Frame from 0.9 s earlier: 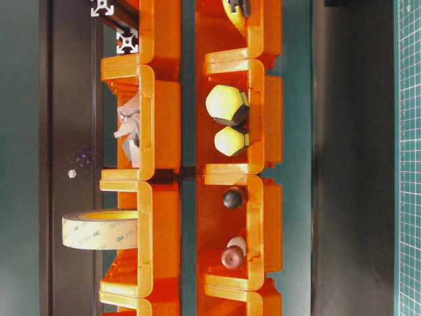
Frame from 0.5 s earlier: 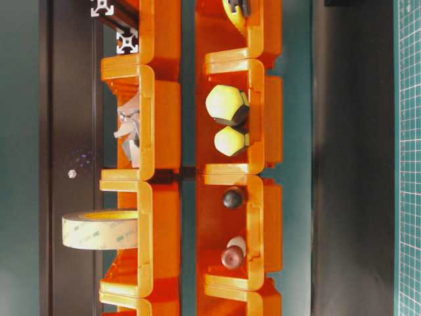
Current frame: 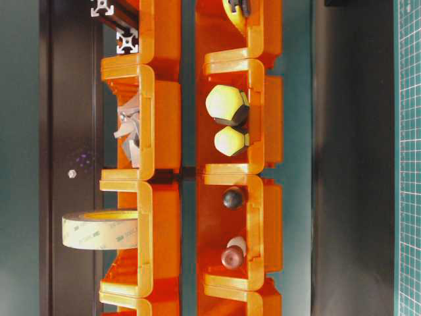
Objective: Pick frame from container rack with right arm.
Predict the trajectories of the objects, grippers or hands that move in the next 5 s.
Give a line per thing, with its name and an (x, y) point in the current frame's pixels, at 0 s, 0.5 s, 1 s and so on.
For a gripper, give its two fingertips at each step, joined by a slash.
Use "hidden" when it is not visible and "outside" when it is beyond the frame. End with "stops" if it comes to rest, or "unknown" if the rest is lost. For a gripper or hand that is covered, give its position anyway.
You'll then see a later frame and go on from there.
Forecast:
long black aluminium frame: (122, 22) (122, 22) (122, 22) (122, 22) (122, 22) (122, 22) (122, 22) (122, 23) (102, 9) (75, 41) (178, 86)
right gripper: outside outside outside outside outside (141, 20)/(76, 25) (151, 23)/(90, 34) (139, 26)/(108, 31) outside outside outside

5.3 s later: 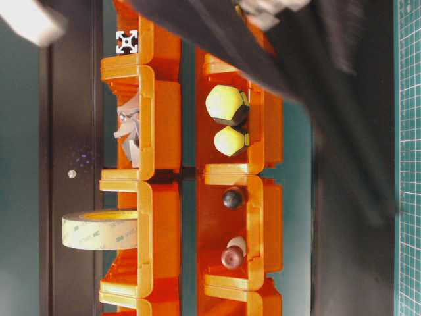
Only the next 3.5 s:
long black aluminium frame: (332, 115) (394, 159) (418, 128) hidden hidden hidden hidden hidden
right gripper: (353, 72)/(301, 101) (395, 126)/(357, 151) outside outside outside outside outside outside

